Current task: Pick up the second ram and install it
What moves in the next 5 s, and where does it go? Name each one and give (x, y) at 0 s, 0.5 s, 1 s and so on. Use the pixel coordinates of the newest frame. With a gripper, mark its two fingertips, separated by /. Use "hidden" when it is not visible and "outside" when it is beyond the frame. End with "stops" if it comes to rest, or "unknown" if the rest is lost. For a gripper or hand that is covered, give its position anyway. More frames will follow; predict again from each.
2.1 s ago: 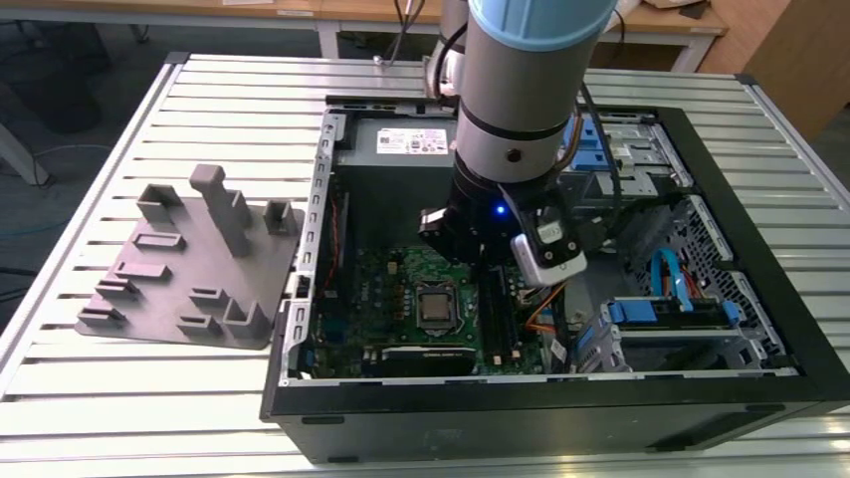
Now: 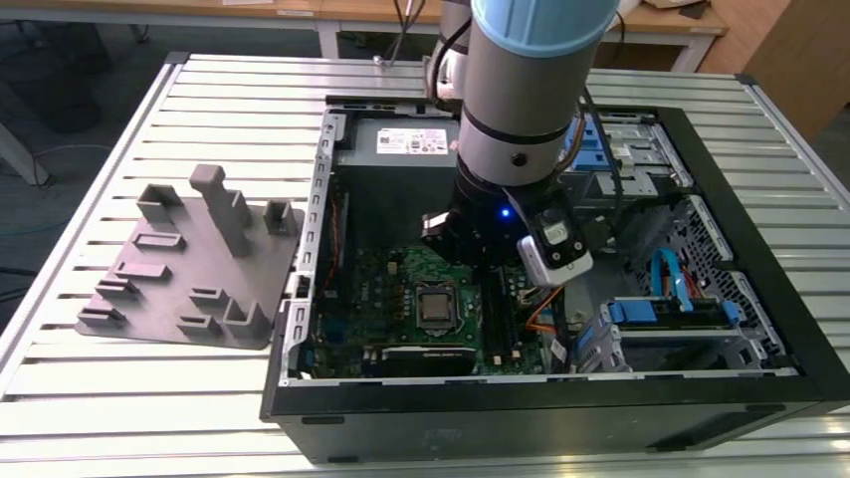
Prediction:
RAM stick: (481, 289) (482, 292) (483, 294) (484, 296) (484, 297) (485, 299) (486, 301) stops
gripper: (479, 280)/(478, 280) (482, 282)/(481, 282) (483, 285)/(482, 285) (484, 287)/(483, 287) (485, 290)/(484, 290) (486, 292)/(485, 292) (486, 295)/(485, 295) (487, 299)/(486, 299) (489, 302)/(488, 302) stops

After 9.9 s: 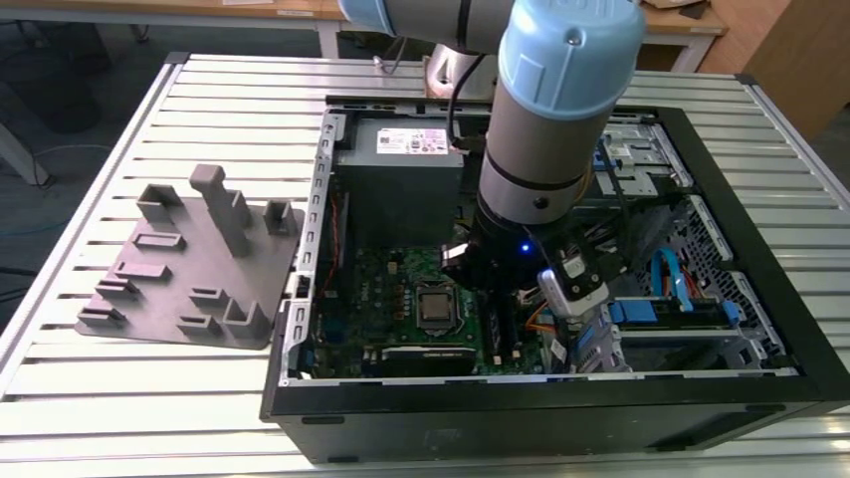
gripper: (493, 303)/(492, 303) (493, 302)/(492, 302) (493, 303)/(492, 303) (493, 304)/(492, 304) (493, 304)/(492, 304) (496, 303)/(489, 303) (500, 293)/(492, 293) (499, 282)/(499, 282) stops

